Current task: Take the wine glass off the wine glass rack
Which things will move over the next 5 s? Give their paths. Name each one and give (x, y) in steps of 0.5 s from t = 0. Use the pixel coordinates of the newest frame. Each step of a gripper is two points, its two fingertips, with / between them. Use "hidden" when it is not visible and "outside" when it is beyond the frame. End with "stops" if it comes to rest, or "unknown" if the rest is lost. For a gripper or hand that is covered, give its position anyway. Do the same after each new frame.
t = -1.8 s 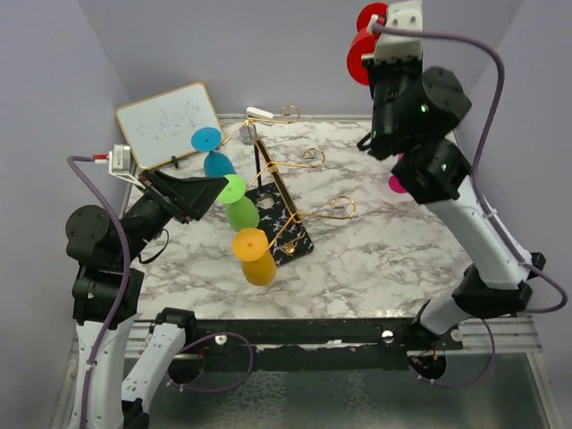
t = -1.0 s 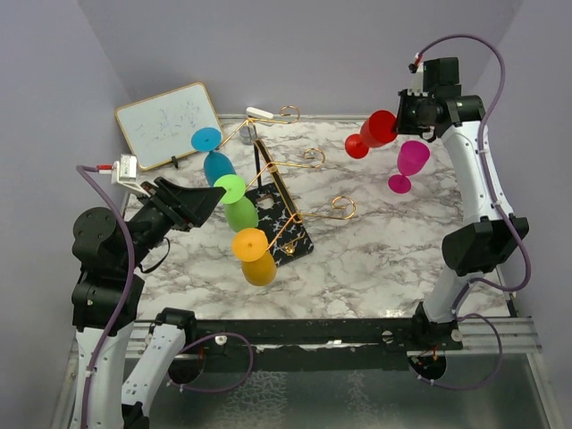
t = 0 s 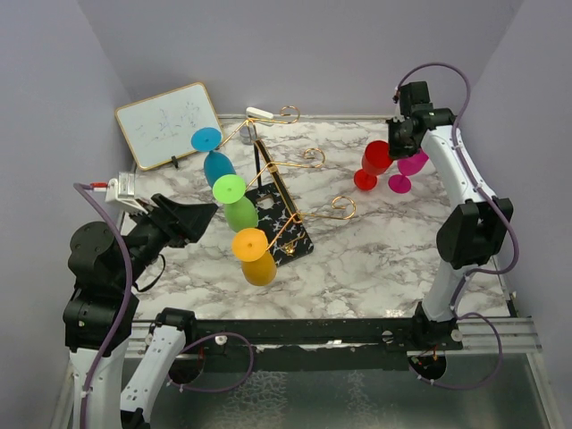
orange wine glass: (255, 257) (255, 257) (255, 257) (255, 257) (255, 257) (255, 257) (255, 257) (259, 254) (261, 248) (266, 242) (273, 236)
robot's right gripper: (392, 158)/(393, 158) (387, 159)/(393, 159) (376, 135)/(384, 135) (284, 245)/(286, 240) (261, 239)/(266, 235) (257, 231)/(264, 227) (258, 235)/(265, 231) (255, 244)/(261, 240) (251, 245)/(255, 242) (254, 244)/(255, 243) (263, 235)/(264, 234)

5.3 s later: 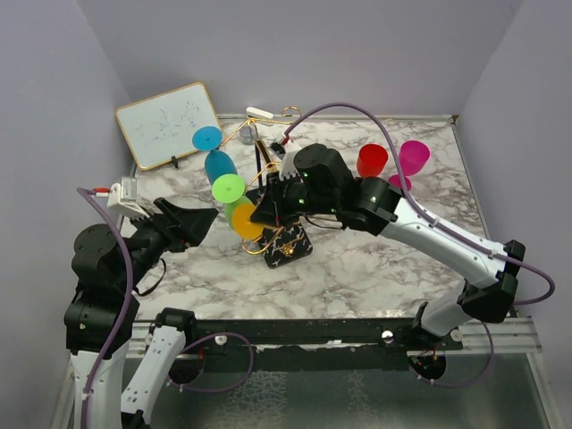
orange wine glass: (262, 214) (248, 201) (269, 168) (339, 116) (318, 97) (273, 115) (265, 124) (260, 145) (257, 160) (252, 175) (248, 187)
robot's left gripper: (199, 212)/(216, 209) (198, 211)/(215, 208) (198, 210)/(214, 206) (225, 178)/(232, 171) (238, 169)/(237, 155) (240, 169)/(238, 155) (241, 173)/(240, 163) (245, 180)/(245, 180) (231, 175)/(231, 175) (212, 190)/(212, 189) (207, 191)/(208, 191)
robot's right gripper: (252, 218)/(253, 218) (240, 198)/(241, 197) (263, 174)/(264, 173) (314, 162)/(315, 160) (294, 153)/(295, 151) (260, 173)/(261, 171) (243, 185)/(244, 183) (253, 201)/(258, 191) (319, 185)/(322, 181) (338, 89)/(341, 87) (297, 176)/(303, 159)

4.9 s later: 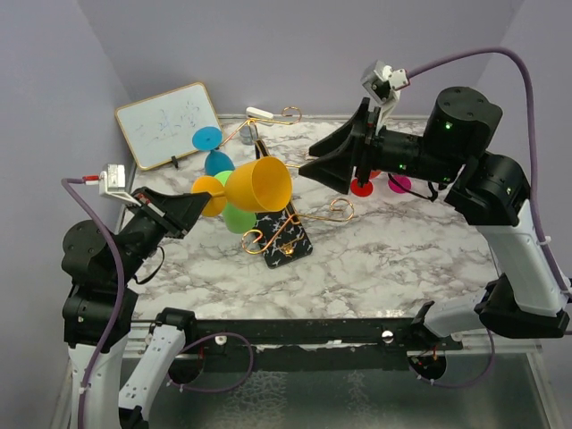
orange wine glass: (248, 187) (248, 187) (249, 185) (277, 160) (350, 95) (436, 112) (442, 143) (439, 157) (440, 167) stops
robot's left gripper: (207, 191)/(207, 191) (208, 191)/(208, 191) (209, 191)/(209, 191) (199, 194)/(214, 190) (196, 195)/(211, 190) (192, 204)/(209, 199) (187, 212)/(206, 204) (188, 214)/(207, 207) (188, 216)/(208, 208) (187, 215)/(207, 207) (185, 212)/(204, 203)
robot's right gripper: (300, 168)/(308, 150) (285, 184)/(290, 171) (268, 174)/(270, 171) (298, 152)/(299, 151) (370, 70)/(372, 70) (469, 108)/(471, 109) (455, 155)/(456, 155) (456, 163)/(457, 164) (449, 167)/(459, 171) (463, 129)/(471, 134) (282, 136)/(287, 136)

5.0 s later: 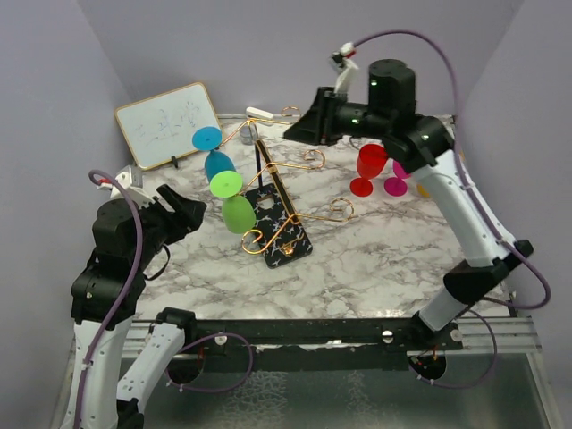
green wine glass: (235, 203) (235, 203) (235, 203) (235, 203) (234, 202) (232, 201) (240, 199) (241, 195) (238, 191) (249, 186) (240, 161)
robot's left gripper: (185, 212)/(204, 203) (183, 216)/(202, 205) (184, 220)/(203, 210) (183, 224)/(202, 214) (182, 227)/(201, 217) stops
robot's right gripper: (284, 136)/(289, 135) (236, 170)/(243, 169) (235, 177)/(243, 176) (233, 180)/(242, 179) (231, 182)/(239, 181) (226, 182)/(234, 181) (222, 181)/(229, 180) (220, 184)/(227, 183) (222, 185)/(224, 185) (246, 173)/(247, 173) (241, 145)/(242, 146)

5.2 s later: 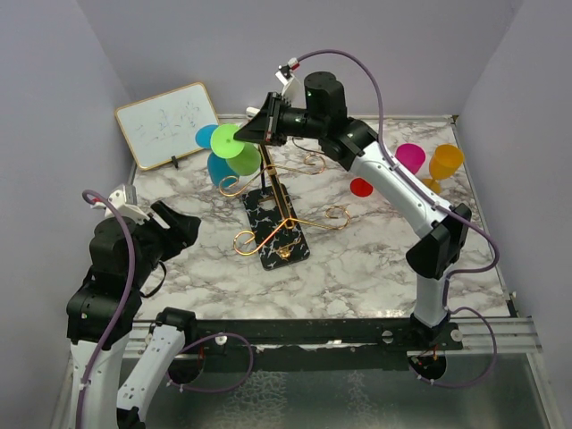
green wine glass: (237, 150) (257, 104) (351, 82) (322, 105) (286, 126) (274, 140) (262, 161) (255, 181) (247, 202) (243, 211) (243, 211)
robot's left gripper: (179, 228)/(198, 218) (181, 223)/(199, 213) (219, 173)/(228, 165) (236, 168)/(236, 158) (239, 180)/(238, 168) (240, 186)/(239, 174) (241, 184)/(241, 184) (233, 186)/(233, 186) (202, 205)/(202, 205) stops
robot's right gripper: (235, 137)/(236, 138) (254, 102)/(255, 102) (362, 114)/(364, 112) (303, 166)/(304, 164) (263, 186)/(264, 184) (256, 195)/(257, 194) (246, 207)/(246, 206) (285, 217)/(298, 201) (329, 137)/(330, 136) (282, 193)/(293, 172) (269, 213)/(280, 194)

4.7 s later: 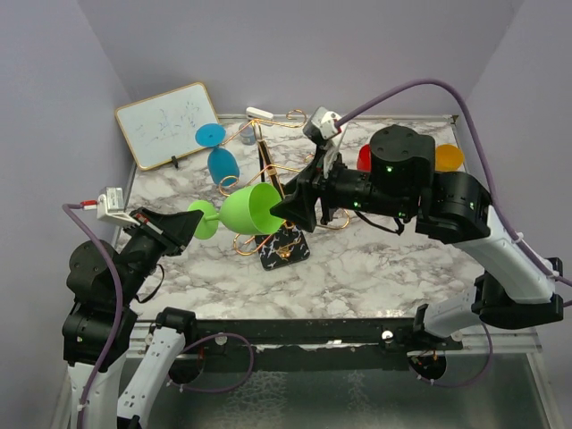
green wine glass: (243, 211) (244, 211) (285, 191) (370, 122) (369, 108) (374, 144) (370, 188) (371, 194) stops
robot's left gripper: (200, 210)/(200, 210) (202, 207)/(202, 207) (194, 210)/(208, 206) (198, 204)/(212, 198) (202, 197)/(217, 191) (198, 197)/(214, 191) (200, 201)/(215, 196) (197, 207)/(213, 202) (196, 208)/(213, 203) (197, 210)/(214, 203) (190, 191)/(209, 180)
robot's right gripper: (272, 209)/(283, 189) (265, 212)/(273, 200) (298, 183)/(300, 182) (397, 130)/(400, 129) (387, 85)/(390, 84) (407, 123)/(409, 123) (389, 192)/(390, 192) (390, 198)/(391, 198) (386, 195)/(393, 194) (374, 147)/(385, 147) (346, 135)/(353, 133)

